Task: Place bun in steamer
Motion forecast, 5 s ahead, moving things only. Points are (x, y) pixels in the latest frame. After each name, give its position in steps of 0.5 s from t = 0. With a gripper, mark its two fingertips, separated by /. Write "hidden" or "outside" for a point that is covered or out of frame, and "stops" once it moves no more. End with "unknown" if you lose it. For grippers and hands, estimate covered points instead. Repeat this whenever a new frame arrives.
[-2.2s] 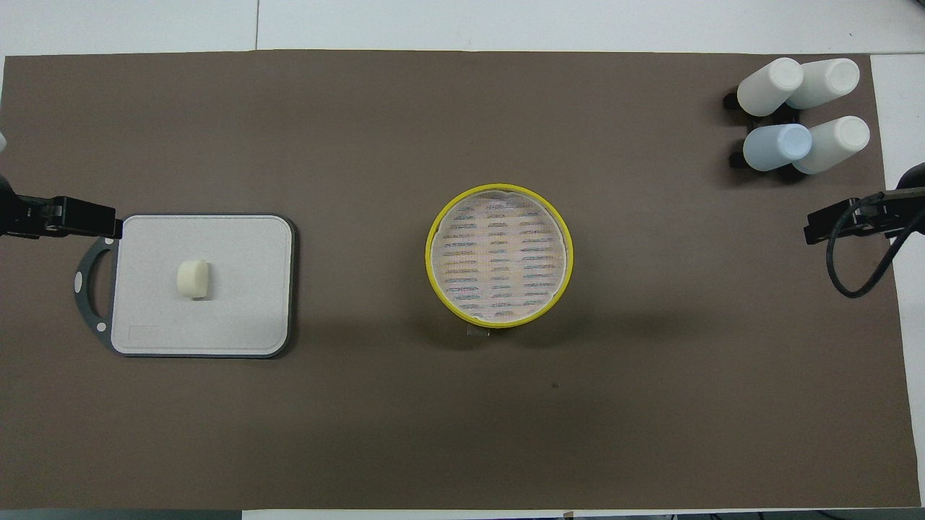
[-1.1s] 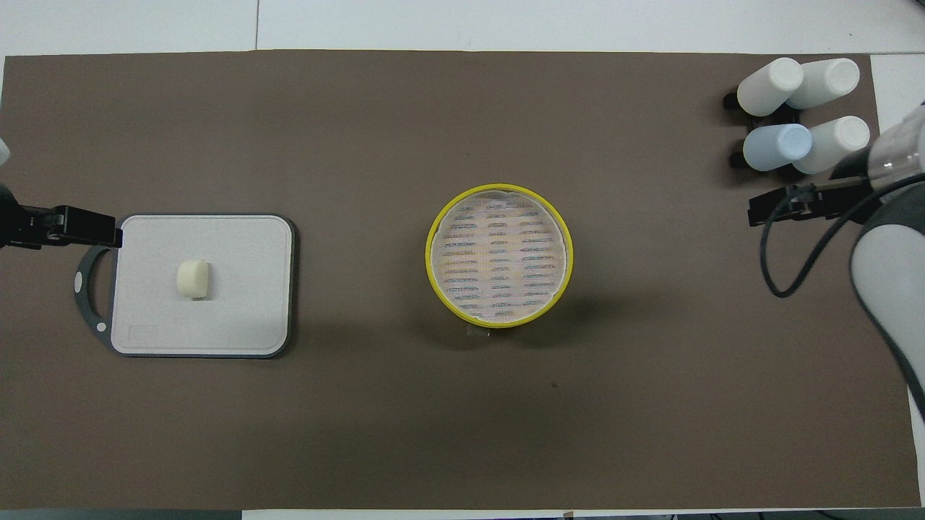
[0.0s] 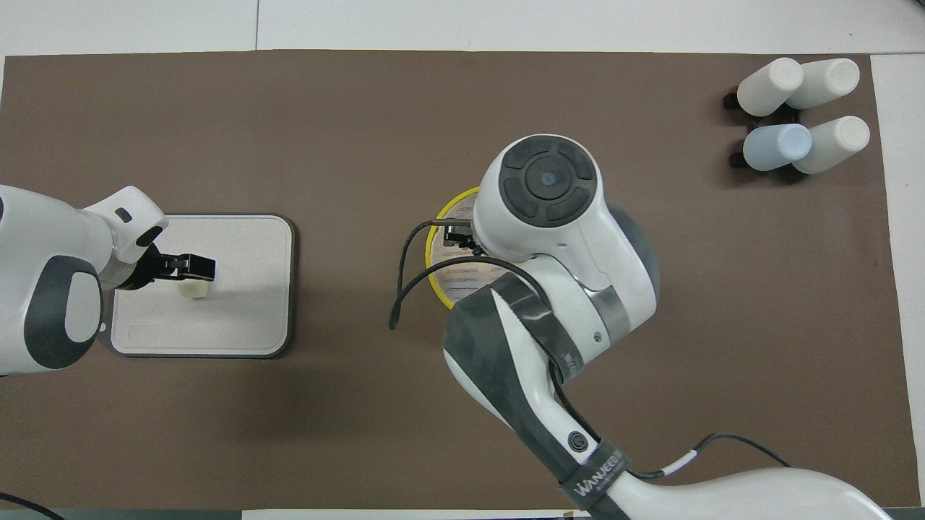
pale cream bun: (194, 279) (194, 279) (194, 279) (194, 279) (192, 277) (199, 264) (273, 241) hidden hidden hidden hidden
yellow-rimmed translucent steamer lid: (499, 256) (499, 256) (499, 256) (503, 257) (525, 256) hidden (742, 151) (753, 157) (753, 164) (750, 165) (738, 169)
robot's left gripper: (207, 273)/(153, 274) (200, 266)/(147, 270) (208, 274)/(156, 278) (215, 278)/(166, 282) (204, 280)/(185, 281) (200, 263)/(182, 265) (329, 236)/(308, 243) (454, 254)/(435, 262) (494, 254)/(476, 261) (511, 264)/(482, 274) (498, 236)/(448, 258)
robot's right gripper: (528, 246)/(472, 242) (462, 258)/(414, 253) (454, 255)/(411, 249) (434, 256)/(429, 256) (463, 237)/(458, 236) (599, 165)/(594, 165) (685, 143)/(679, 143) (690, 150)/(685, 150) (691, 153)/(686, 152) stops

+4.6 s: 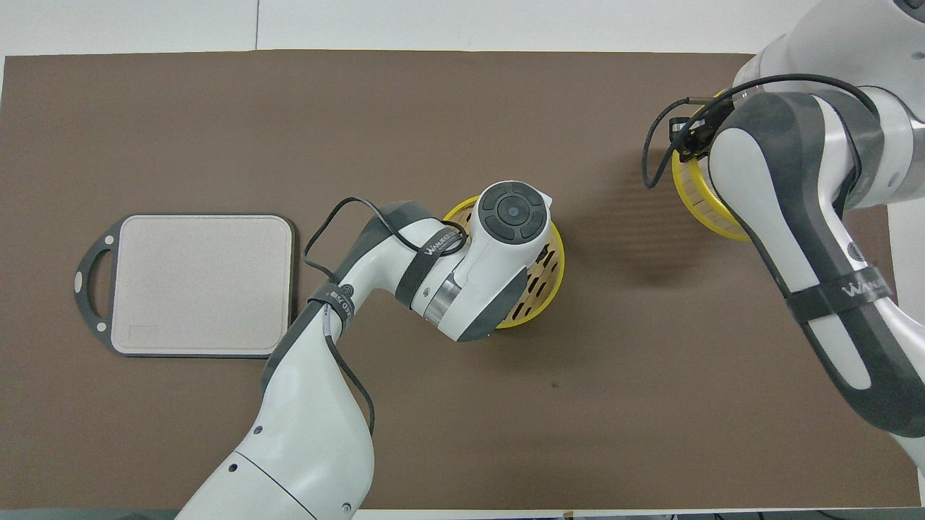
yellow-rimmed translucent steamer lid: (750, 165) (733, 171) hidden (516, 244) (499, 252) stops
robot's left gripper: (516, 262)/(477, 276) (464, 216)/(412, 243) (257, 179)/(192, 211) (150, 233)/(74, 255) (129, 257)/(52, 269) (121, 256)/(46, 266) (128, 256)/(51, 261) (119, 252)/(41, 258) (118, 252)/(40, 256) stops
robot's right gripper: (688, 157)/(683, 156) (684, 160)/(679, 159) (583, 174)/(578, 173) (463, 220)/(459, 219) (431, 234)/(426, 233) (434, 227)/(429, 226) (435, 230)/(431, 229) (433, 235)/(428, 234) (433, 239)/(429, 238) (445, 243)/(415, 234) (587, 176)/(523, 174)

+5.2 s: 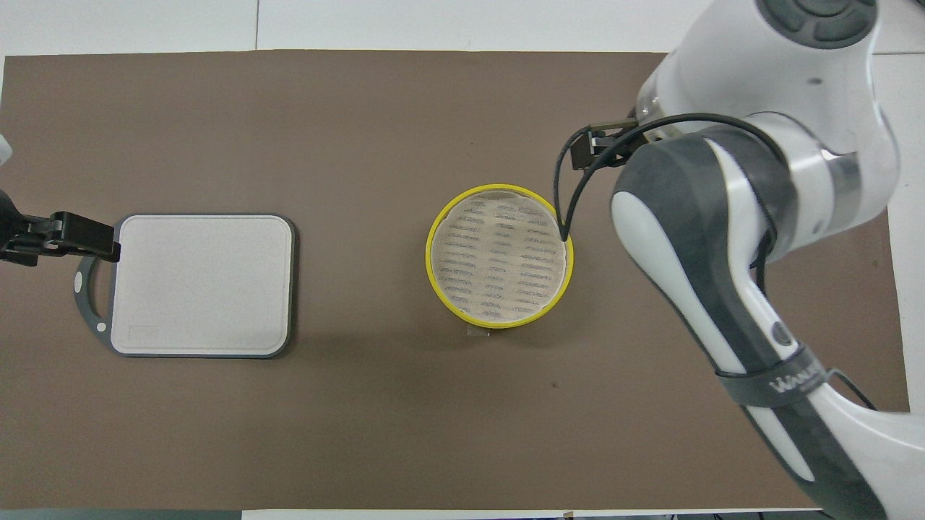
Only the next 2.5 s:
robot's right gripper: (660, 162)/(592, 168) (823, 180)/(753, 188) (844, 206)/(773, 211) (855, 211)/(783, 215) stops

